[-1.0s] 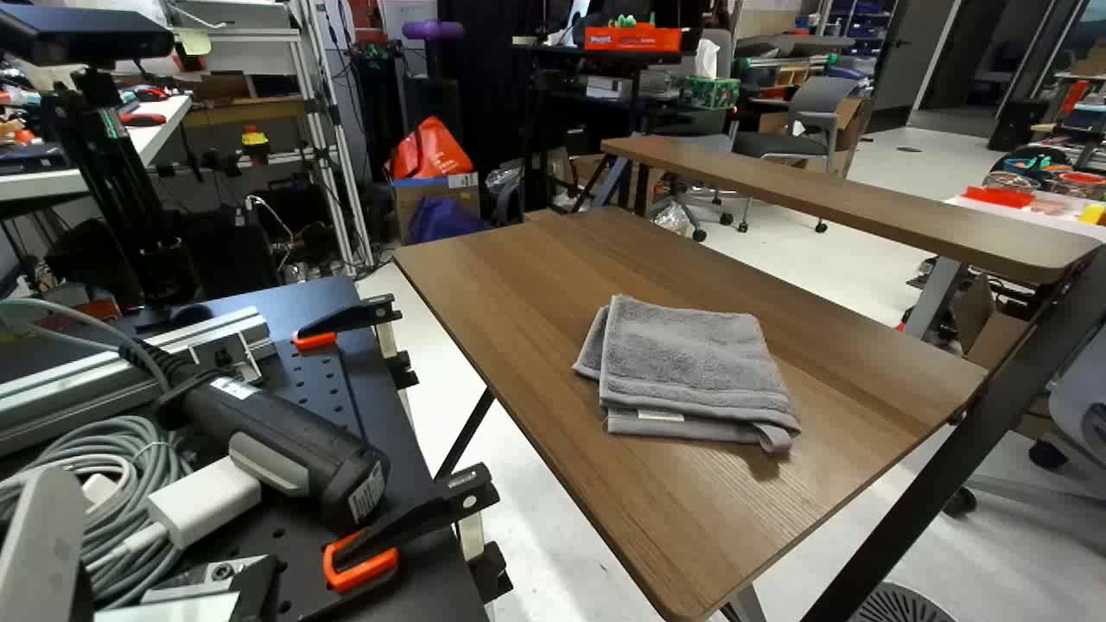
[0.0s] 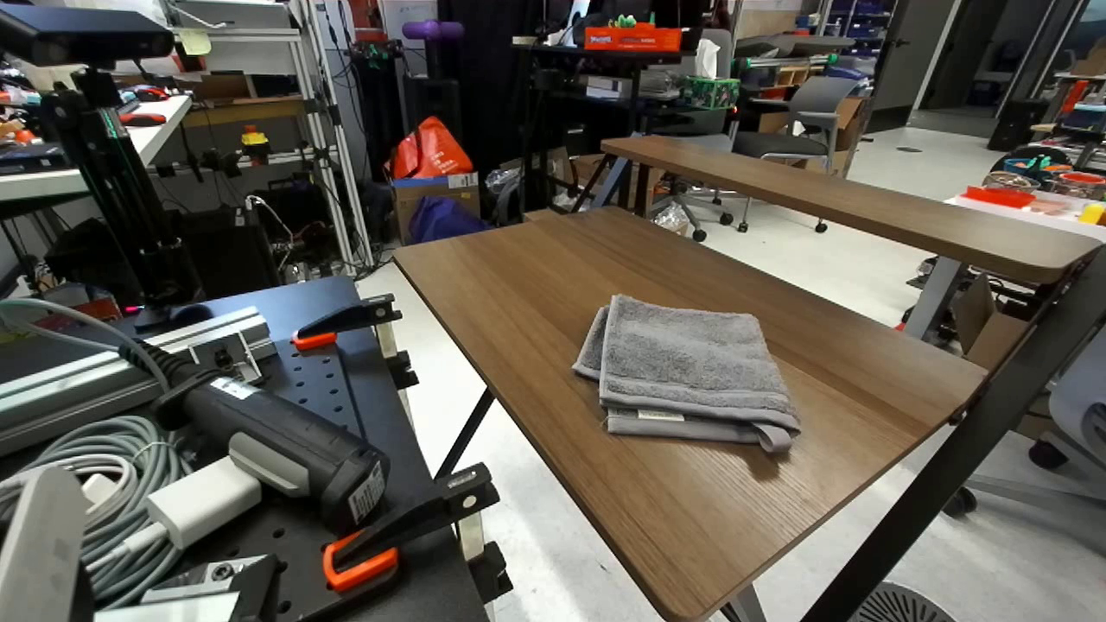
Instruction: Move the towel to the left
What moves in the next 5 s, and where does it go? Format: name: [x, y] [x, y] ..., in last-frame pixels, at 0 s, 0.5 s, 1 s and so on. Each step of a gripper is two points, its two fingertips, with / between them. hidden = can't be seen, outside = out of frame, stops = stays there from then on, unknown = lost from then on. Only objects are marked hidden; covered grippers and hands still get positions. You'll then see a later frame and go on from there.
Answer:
gripper: outside outside outside outside outside outside outside outside outside/[626, 8] [707, 173]/[638, 165] [724, 292]/[662, 267]

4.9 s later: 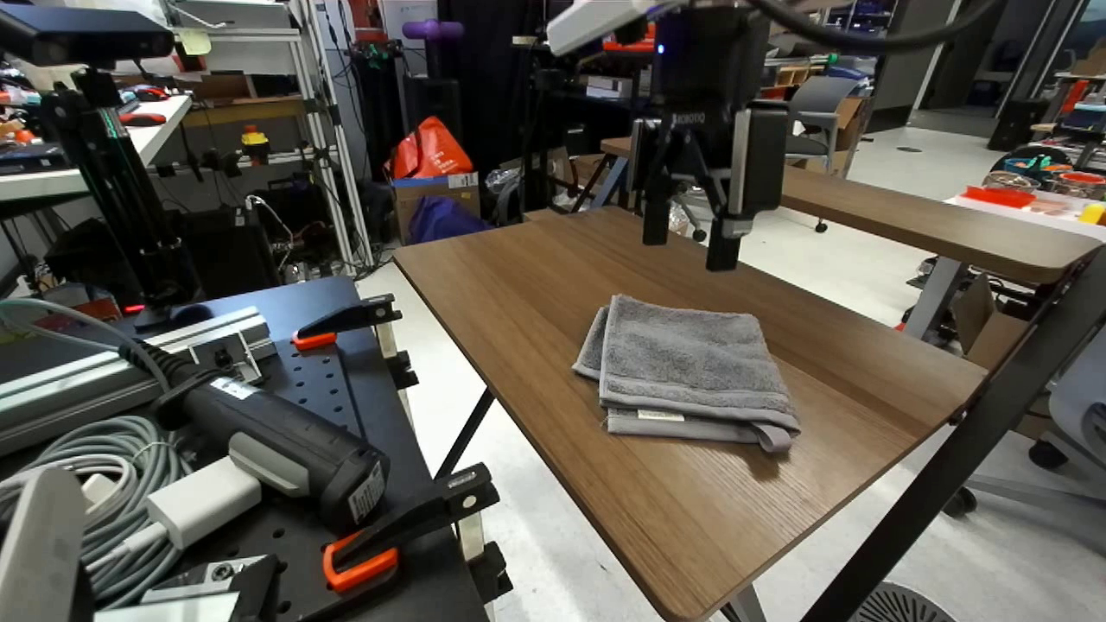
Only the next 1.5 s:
gray folded towel: [688, 370] [688, 370] [688, 370] [660, 345]
gripper: [721, 269]/[658, 247] [724, 329]/[666, 303] [714, 361]/[659, 333] [683, 346]/[632, 325]

